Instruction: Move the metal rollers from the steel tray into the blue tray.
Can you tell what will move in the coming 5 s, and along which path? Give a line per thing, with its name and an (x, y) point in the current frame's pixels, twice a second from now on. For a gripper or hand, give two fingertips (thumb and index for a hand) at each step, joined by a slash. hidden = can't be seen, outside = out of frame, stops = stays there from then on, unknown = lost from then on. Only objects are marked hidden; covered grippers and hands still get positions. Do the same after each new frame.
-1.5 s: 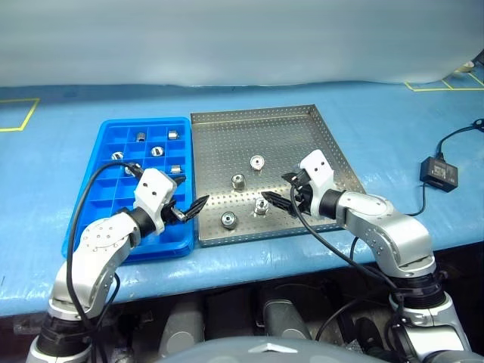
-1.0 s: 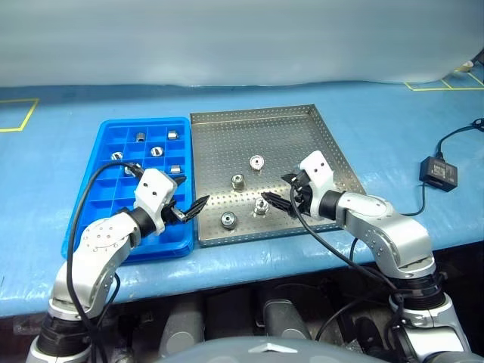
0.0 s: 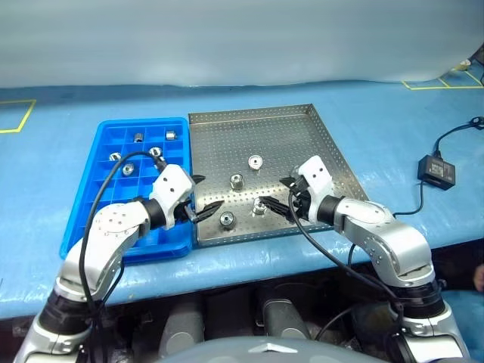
metal roller: (227, 219) (220, 219) (214, 219) (213, 214) (184, 181) hidden hidden hidden (98, 193) (85, 201) (81, 203)
metal roller: (259, 206) (253, 205) (246, 204) (245, 204) (247, 204) (255, 206) (264, 208) (267, 208) (258, 205) (247, 203) (242, 196)
metal roller: (237, 181) (229, 182) (222, 182) (220, 182) (223, 182) (232, 182) (241, 182) (245, 182) (237, 181) hidden hidden
metal roller: (256, 162) (247, 161) (239, 161) (237, 161) (240, 161) (250, 162) (260, 163) (264, 164) (254, 162) (242, 161) (239, 161)
left gripper: (206, 177)/(224, 200) (208, 192)/(224, 212) (210, 208)/(224, 224) (214, 207)/(224, 220) (185, 170)/(197, 182) (149, 157)/(169, 163) (125, 149)/(153, 149) (143, 138)/(173, 139) (234, 164)/(252, 182) (246, 188)/(260, 206) (243, 190)/(253, 202)
right gripper: (259, 197)/(279, 180) (251, 205)/(270, 186) (243, 213)/(261, 192) (235, 222)/(252, 198) (235, 230)/(247, 203) (233, 224)/(245, 198) (232, 218)/(246, 193) (242, 212)/(257, 189) (263, 208)/(282, 187) (261, 212)/(281, 192) (258, 214)/(277, 193)
hand on the right: (480, 290)/(476, 284) (449, 277)/(441, 270) (417, 264)/(405, 255) (410, 259)/(399, 255) (414, 263)/(401, 255) (423, 272)/(411, 269) (432, 282)/(421, 286) (437, 285)/(427, 289) (430, 268)/(418, 261) (415, 257)/(402, 250) (412, 255)/(398, 249)

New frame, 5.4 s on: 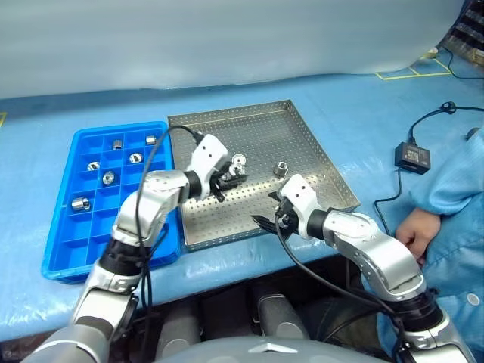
metal roller: (80, 203) (96, 193) (117, 182) (128, 171) (126, 154) hidden hidden hidden hidden hidden hidden
metal roller: (235, 170) (160, 171) (132, 202) hidden hidden hidden (81, 248) (77, 252) (77, 251) hidden hidden
metal roller: (221, 182) (231, 181) hidden hidden (250, 182) (238, 181) (226, 182) (219, 183) (195, 177) (148, 169) hidden
metal roller: (238, 161) (252, 162) (270, 165) (278, 166) (270, 164) (257, 162) (244, 161) (239, 161) (241, 161) (255, 162) (265, 163)
left gripper: (235, 164)/(247, 176) (152, 165)/(174, 171) (113, 192)/(143, 194) (104, 194)/(139, 194) (169, 170)/(198, 181) (204, 162)/(227, 176) (229, 175)/(241, 184) (223, 175)/(233, 182) (201, 167)/(214, 175) (141, 162)/(155, 165) (102, 172)/(119, 172)
right gripper: (251, 216)/(268, 194) (234, 217)/(247, 191) (223, 219)/(233, 191) (219, 218)/(228, 190) (231, 212)/(244, 185) (243, 206)/(261, 182) (248, 204)/(268, 183) (245, 204)/(264, 183) (235, 213)/(250, 190) (226, 215)/(240, 190) (226, 213)/(241, 189)
hand on the right: (411, 257)/(398, 252) (394, 260)/(381, 251) (244, 189)/(237, 182) (131, 160)/(128, 155) (155, 162)/(155, 155) (306, 192)/(298, 187) (399, 230)/(390, 222) (329, 187)/(328, 179) (312, 182)/(311, 176) (406, 234)/(404, 221) (424, 256)/(427, 240)

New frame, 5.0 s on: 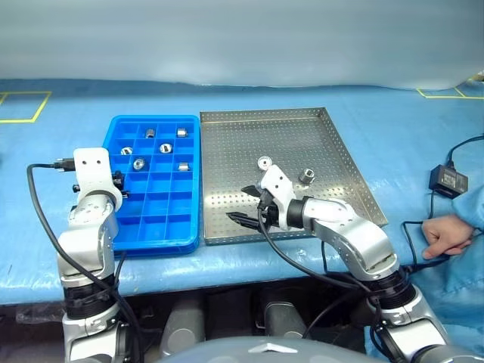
metal roller: hidden hidden (289, 206) (273, 204) (259, 201) (254, 198) (252, 196) (245, 193) hidden hidden (127, 206)
metal roller: hidden hidden (94, 237) (76, 253) (57, 272) (54, 276) (54, 276) (55, 275) hidden hidden hidden
metal roller: hidden hidden (107, 188) (86, 201) (64, 217) (60, 220) (60, 220) (62, 219) hidden hidden (110, 187)
metal roller: (265, 163) (265, 163) (256, 163) (238, 161) (219, 161) (217, 161) (217, 161) (221, 161) (236, 162) (251, 162) (260, 163)
metal roller: hidden hidden hidden (296, 194) (285, 191) (282, 189) (282, 189) (284, 190) hidden hidden hidden
left gripper: (102, 172)/(119, 172) (92, 160)/(126, 157) (219, 150)/(243, 165) (251, 177)/(269, 196) (262, 189)/(278, 209) (258, 189)/(270, 203) (255, 189)/(266, 200) (238, 185)/(250, 196) (193, 185)/(212, 191) (148, 184)/(173, 187) (160, 175)/(187, 182)
right gripper: (226, 213)/(241, 189) (225, 211)/(240, 186) (260, 206)/(278, 182) (267, 213)/(286, 190) (270, 216)/(292, 194) (269, 212)/(290, 191) (267, 209)/(288, 188) (263, 206)/(283, 186) (254, 204)/(273, 184) (245, 201)/(264, 181) (242, 176)/(260, 161)
hand on the right: (424, 256)/(427, 240) (424, 256)/(427, 240) (423, 243)/(417, 231) (400, 229)/(396, 215) (377, 213)/(375, 200) (375, 212)/(371, 197) (375, 212)/(371, 198) (380, 215)/(376, 201) (395, 229)/(393, 215) (410, 243)/(410, 228) (420, 249)/(420, 235)

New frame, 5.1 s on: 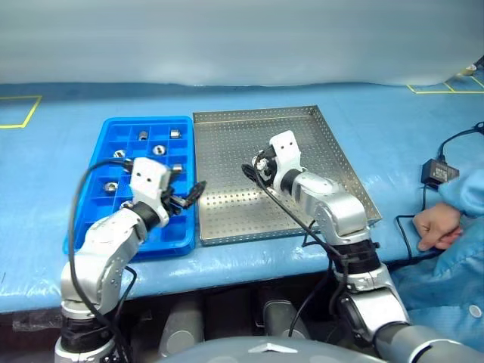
metal roller: (127, 206) (126, 207) (126, 207) (122, 209) (121, 210) (124, 209) (128, 207) (135, 203) (142, 200) stops
metal roller: (110, 187) (108, 188) (108, 188) (105, 190) (104, 191) (106, 189) (111, 187) (119, 183) (128, 179) stops
metal roller: (259, 163) (258, 160) (252, 146) (234, 188) (248, 188) (259, 185) (250, 182) (215, 179) (181, 176) (173, 175) (171, 177)
metal roller: hidden hidden hidden hidden hidden (319, 202) (322, 204) (329, 208) (337, 213) stops
left gripper: (179, 170)/(205, 181) (201, 185)/(225, 197) (199, 185)/(222, 198) (196, 185)/(218, 197) (188, 184)/(213, 195) (187, 184)/(211, 195) (180, 187)/(206, 198) (163, 196)/(193, 204) (146, 204)/(180, 210) stops
right gripper: (243, 165)/(261, 151) (247, 157)/(260, 143) (248, 159)/(261, 147) (254, 165)/(272, 151) (229, 173)/(247, 158) (248, 182)/(258, 167) (241, 186)/(249, 170) (206, 184)/(216, 169) (172, 183)/(184, 168) (165, 180)/(177, 166) (164, 181)/(176, 166)
hand on the right: (420, 248)/(420, 234) (265, 150)/(258, 142) (256, 145)/(244, 144) (233, 183)/(224, 184) (365, 164)/(358, 160) (406, 214)/(406, 204) (426, 238)/(429, 226) (435, 247)/(438, 234) (444, 255)/(447, 242) (446, 258)/(449, 245) (446, 259)/(450, 246)

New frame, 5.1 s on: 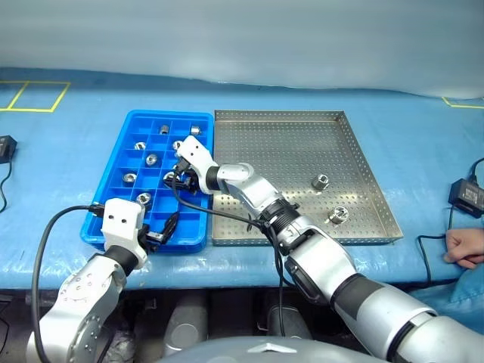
metal roller: (144, 199) hidden (126, 207) (116, 213) (116, 213) (117, 213) (115, 214) (126, 208) (146, 197) (151, 195) (146, 198)
metal roller: hidden (114, 223) (95, 237) (87, 243) (86, 244) (88, 242) (85, 245) hidden hidden hidden hidden
metal roller: (129, 178) (131, 177) (110, 188) (100, 193) (99, 193) (101, 192) (97, 195) (110, 188) (132, 176) (137, 174) (131, 177)
metal roller: (171, 178) (171, 182) (154, 190) (142, 191) (202, 157) (254, 198) (252, 197) hidden hidden hidden hidden
metal roller: (339, 215) (345, 219) hidden (312, 200) (316, 201) (321, 202) (306, 198) (246, 173) (181, 160) (180, 173) (179, 180)
left gripper: (145, 206)/(178, 212) (173, 190)/(200, 200) (212, 178)/(234, 193) (226, 181)/(245, 200) (226, 185)/(246, 203) (225, 185)/(244, 203) (217, 185)/(237, 203) (182, 192)/(207, 204) (137, 205)/(169, 209) (144, 200)/(175, 205) (165, 190)/(194, 198)
right gripper: (163, 181)/(175, 166) (178, 177)/(190, 160) (276, 191)/(288, 179) (300, 192)/(296, 181) (304, 197)/(310, 184) (308, 201)/(318, 188) (297, 201)/(304, 187) (238, 179)/(250, 166) (172, 167)/(186, 154) (171, 174)/(186, 156) (204, 177)/(221, 160)
hand on the right: (446, 259)/(450, 246) (409, 243)/(412, 231) (190, 125)/(186, 119) (144, 191)/(137, 187) (206, 155)/(199, 150) (264, 167)/(258, 163) (397, 221)/(396, 206) (437, 246)/(438, 229) (458, 270)/(463, 253) (464, 277)/(469, 259) (459, 272)/(464, 254)

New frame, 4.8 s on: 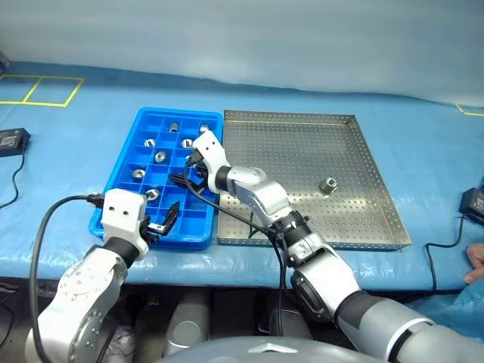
metal roller: (152, 194) (136, 203) (132, 206) (129, 208) hidden hidden hidden (139, 203) (149, 199) (154, 197) hidden
metal roller: hidden (104, 229) (98, 234) (95, 236) (106, 228) (104, 229) (103, 230) hidden (118, 219) (119, 219) hidden
metal roller: (138, 174) (120, 181) (113, 185) (110, 187) (122, 181) (118, 182) (118, 183) (120, 182) (132, 177) (137, 174) hidden
metal roller: hidden (269, 202) (268, 200) (265, 198) (267, 198) (275, 194) (260, 192) (217, 183) (176, 204) (166, 221) (166, 225)
metal roller: (179, 180) hidden hidden hidden (167, 184) (163, 185) (163, 185) (164, 184) (175, 181) (179, 180) (180, 180)
left gripper: (148, 196)/(179, 201) (190, 180)/(216, 192) (196, 177)/(220, 191) (185, 182)/(209, 195) (159, 190)/(187, 199) (166, 183)/(194, 194) (166, 182)/(193, 193) (147, 184)/(176, 195) (113, 199)/(147, 208) (112, 201)/(147, 208) (146, 182)/(176, 192)
right gripper: (169, 176)/(185, 157) (257, 177)/(275, 164) (250, 202)/(266, 186) (253, 200)/(265, 186) (244, 186)/(255, 175) (259, 194)/(271, 180) (246, 196)/(259, 182) (205, 190)/(221, 175) (167, 214)/(182, 196) (157, 229)/(172, 209) (214, 190)/(228, 176)
hand on the right: (466, 280)/(470, 262) (450, 261)/(454, 243) (441, 250)/(444, 233) (438, 247)/(441, 230) (450, 259)/(453, 241) (446, 256)/(449, 238) (445, 255)/(449, 237) (448, 258)/(451, 240) (459, 270)/(463, 253) (465, 279)/(469, 261) (466, 281)/(470, 263)

